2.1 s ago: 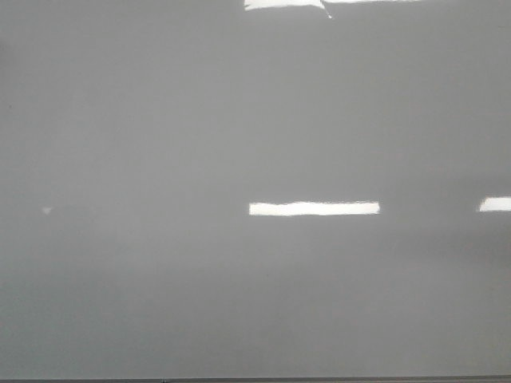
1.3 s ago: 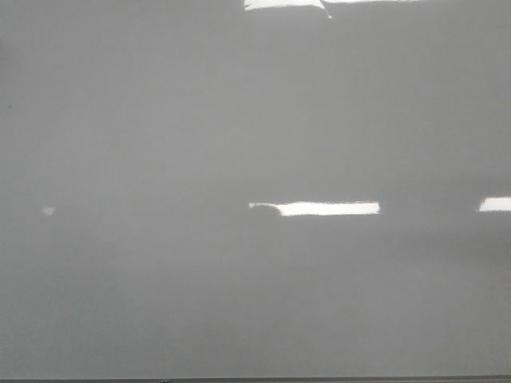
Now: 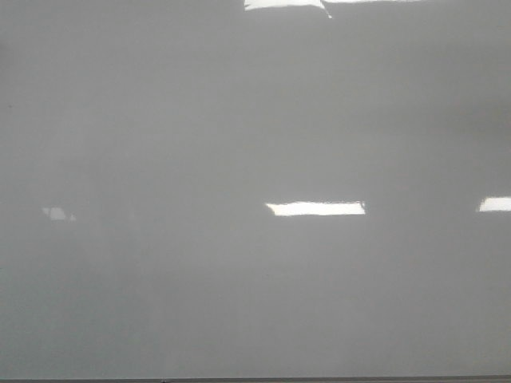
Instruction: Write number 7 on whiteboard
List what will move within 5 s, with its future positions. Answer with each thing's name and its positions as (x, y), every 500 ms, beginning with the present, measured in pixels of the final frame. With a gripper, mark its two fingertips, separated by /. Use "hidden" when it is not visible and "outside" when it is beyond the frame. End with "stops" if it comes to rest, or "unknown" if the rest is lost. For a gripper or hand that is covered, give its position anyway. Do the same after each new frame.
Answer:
whiteboard marker with taped red magnet: hidden hidden hidden hidden hidden hidden hidden hidden hidden (97, 77) (210, 116)
left gripper: outside outside outside outside outside outside outside outside outside (67, 146)/(85, 126) (154, 206)/(176, 185)

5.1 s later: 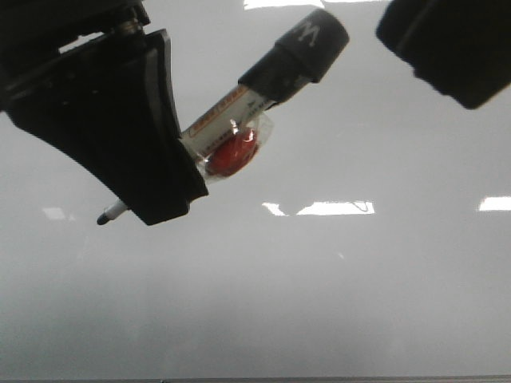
whiteboard marker with taped red magnet: (227, 122) (228, 121) (232, 118) (344, 68) (458, 18) (479, 14) (386, 2) (368, 10) (387, 15) (419, 44) (428, 40)
right gripper: (449, 89)/(395, 46) (297, 117)/(267, 88) (286, 102)/(261, 77) outside outside outside outside outside (423, 7)/(416, 1) (451, 48)/(442, 37) outside

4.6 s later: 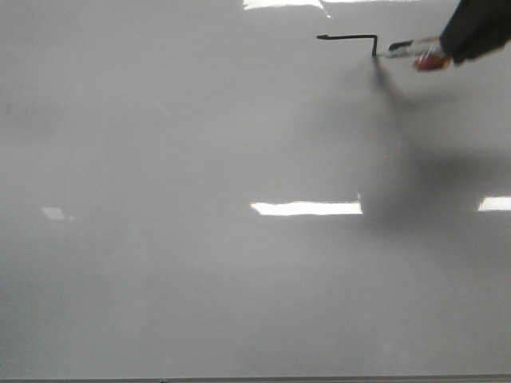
whiteboard marker with taped red magnet: (424, 51) (429, 37) (435, 24) (440, 14) (446, 17) (451, 20) hidden hidden hidden hidden hidden
left gripper: outside outside outside (322, 61)/(345, 34) (351, 76)/(345, 62) (375, 88)/(345, 84) outside outside outside outside outside

